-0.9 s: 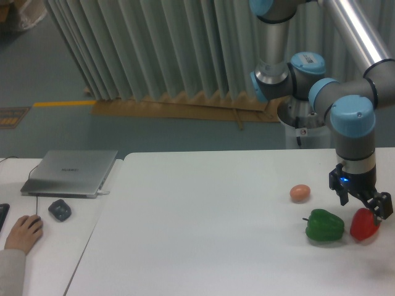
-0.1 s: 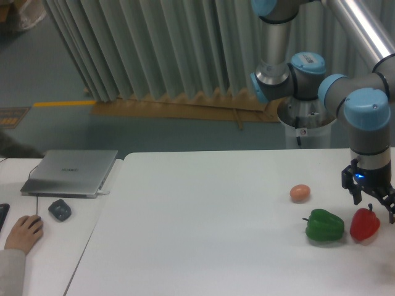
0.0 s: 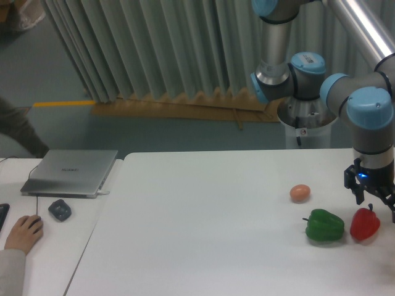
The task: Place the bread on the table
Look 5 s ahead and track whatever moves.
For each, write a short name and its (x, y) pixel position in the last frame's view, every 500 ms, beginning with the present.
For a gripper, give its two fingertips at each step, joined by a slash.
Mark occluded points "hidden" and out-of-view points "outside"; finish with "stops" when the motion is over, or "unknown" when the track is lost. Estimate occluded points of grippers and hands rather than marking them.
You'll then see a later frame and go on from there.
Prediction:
gripper: outside/(363, 202) outside/(366, 201) outside outside outside outside outside outside outside outside outside

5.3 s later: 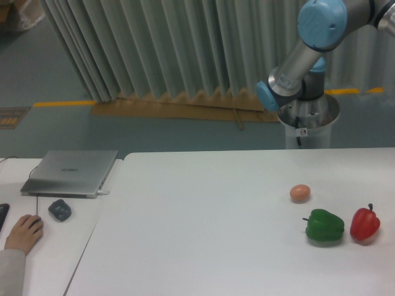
triangular bread piece: hidden hidden hidden hidden (373, 235) (376, 241) (373, 249) (364, 255) (356, 255) (349, 256) (344, 257)
gripper: outside outside outside outside/(387, 211) (380, 234)/(366, 230) (381, 245)/(366, 242) (384, 252)/(369, 250) (368, 259)/(353, 256) (381, 261)/(340, 253) (385, 257)/(345, 250) outside/(372, 242)

